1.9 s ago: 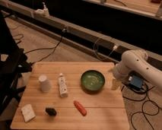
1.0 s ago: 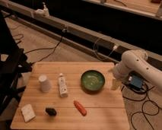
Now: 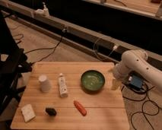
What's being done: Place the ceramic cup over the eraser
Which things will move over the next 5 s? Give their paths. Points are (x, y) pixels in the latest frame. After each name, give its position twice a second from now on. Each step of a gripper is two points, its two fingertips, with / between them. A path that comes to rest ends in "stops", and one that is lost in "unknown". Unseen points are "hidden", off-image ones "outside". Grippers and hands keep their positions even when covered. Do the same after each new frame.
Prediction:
robot's right gripper: (112, 89)/(109, 73) (110, 87)/(107, 72) (99, 80)/(96, 65) (95, 79)/(92, 63) (93, 76)/(92, 61) (80, 76)/(79, 60) (73, 77)/(72, 61) (72, 76)/(70, 61) (59, 77)/(56, 61) (49, 80)/(45, 65) (45, 86)/(39, 72)

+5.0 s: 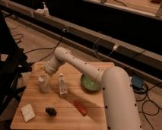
white ceramic cup: (45, 84) (46, 83) (46, 82) (50, 78) (56, 72) (60, 71) (62, 78) (64, 83) (63, 85) (58, 91) (47, 97)
robot's right gripper: (45, 86)/(39, 72) (45, 87)/(39, 75) (45, 83)/(43, 78) (49, 75)/(48, 74) (56, 69)/(55, 68) (59, 68)/(59, 67) (64, 77)/(63, 76) (65, 81)/(65, 79) (64, 82)/(63, 81) (57, 89)/(56, 88) (46, 95)/(45, 94)

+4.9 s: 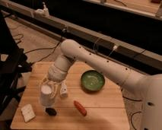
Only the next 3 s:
white ceramic cup: (47, 96) (45, 101) (47, 103) (48, 105) (48, 106) (50, 107) (51, 107)
robot's right gripper: (47, 94)/(46, 93) (44, 99)/(43, 99) (46, 100)/(45, 99) (48, 103)/(47, 102) (51, 108)/(43, 100) (56, 110)/(41, 96) (56, 110)/(41, 96)

